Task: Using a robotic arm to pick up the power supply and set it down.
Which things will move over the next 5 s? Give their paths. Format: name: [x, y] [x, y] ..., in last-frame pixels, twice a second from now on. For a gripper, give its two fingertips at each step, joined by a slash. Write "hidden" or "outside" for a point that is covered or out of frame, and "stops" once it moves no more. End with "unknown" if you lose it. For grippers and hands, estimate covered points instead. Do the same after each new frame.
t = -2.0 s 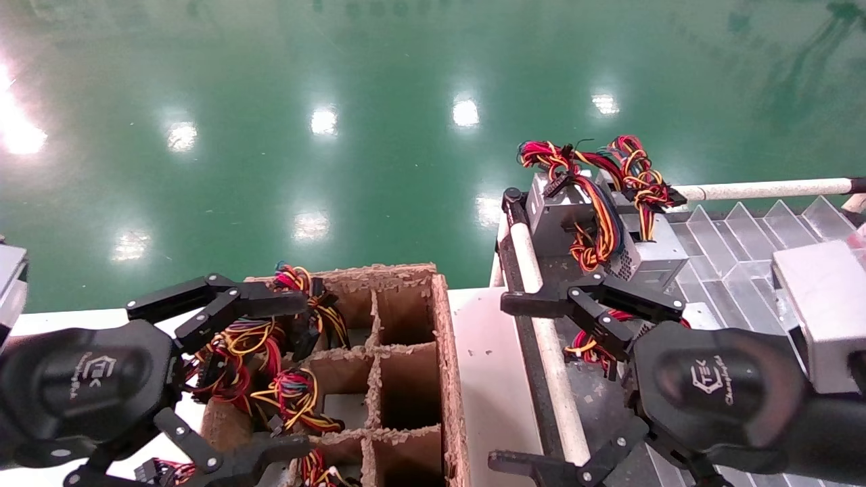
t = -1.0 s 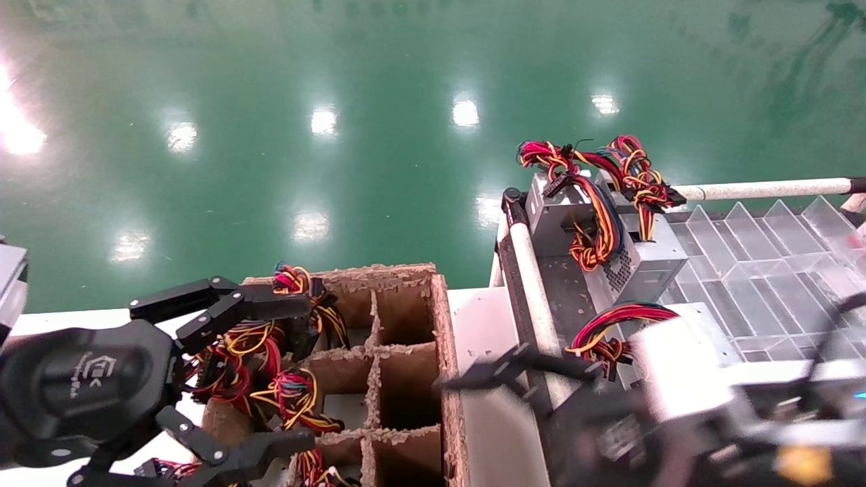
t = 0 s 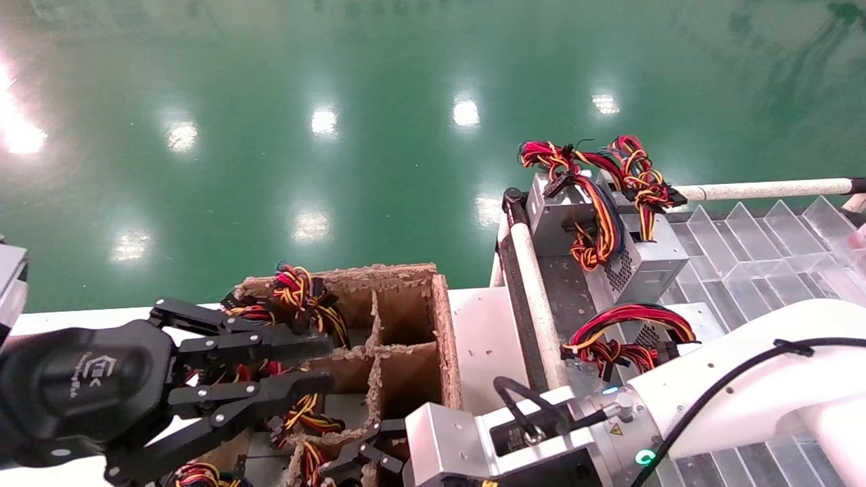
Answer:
grey power supply with coloured cables: [325, 476] [325, 476] [325, 476] [329, 476] [338, 467] [372, 419] [566, 277] [608, 238] [600, 228] [595, 238] [591, 225]
robot's left gripper: [331, 387]/[329, 340] [333, 368]/[333, 357] stops
robot's right gripper: outside outside outside outside outside/[332, 484] [431, 320]/[430, 312] [631, 124]/[633, 116] [693, 74]/[696, 68] [671, 94]/[674, 90] [637, 113]/[639, 110] [663, 90]/[665, 86]

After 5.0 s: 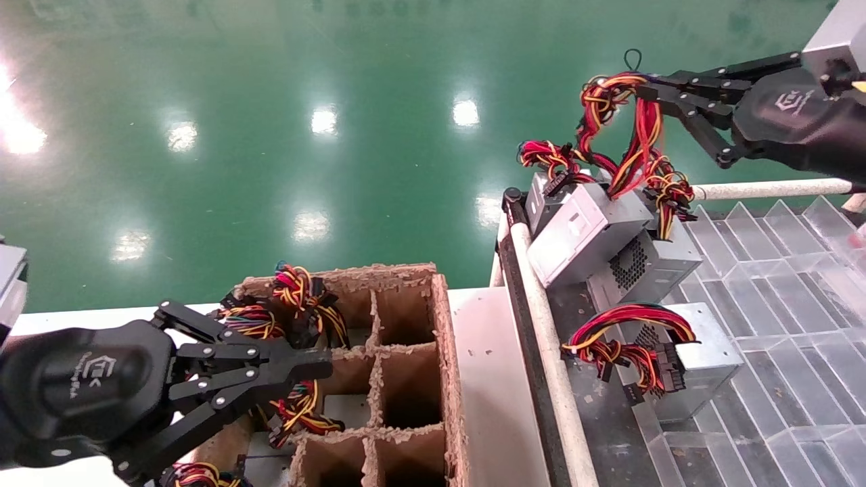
grey power supply with coloured cables: [591, 225] [597, 221] [579, 213] [548, 203] [547, 216] [617, 264] [606, 272] [590, 249] [582, 252] [595, 268] [599, 271]
robot's right gripper: [663, 90]/[665, 86] [656, 79]/[659, 76] [616, 75]/[618, 71] [578, 62]/[580, 59] [597, 93]/[599, 89] [660, 135]/[662, 132] [645, 151]/[647, 148] [619, 124]/[621, 120] [602, 130]/[604, 127] [629, 154]/[631, 151] [653, 164]/[655, 161]

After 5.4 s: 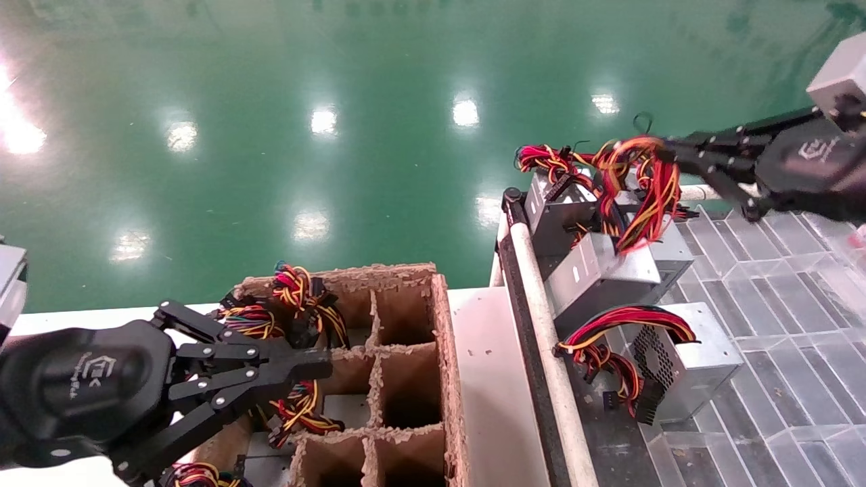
grey power supply with coloured cables: [602, 273] [597, 272] [591, 270] [589, 269] [589, 269] [587, 272] stops
robot's left gripper: [333, 366]/[333, 359] [333, 366]/[333, 359] [333, 366]/[333, 359] [333, 366]/[333, 359] [333, 366]/[333, 359] [333, 366]/[333, 359] [333, 366]/[333, 359] [333, 372]/[332, 353] [328, 397]/[326, 332] [316, 428]/[314, 311] [306, 443]/[305, 303]
robot's right gripper: [667, 151]/[669, 147] [618, 141]/[620, 138] [589, 154]/[591, 151] [588, 144]/[593, 138] [592, 123]/[611, 99] [577, 135]/[613, 85] [543, 209]/[577, 150] [516, 281]/[543, 214] [504, 357]/[523, 271] [515, 450]/[520, 327] [521, 470]/[522, 338]

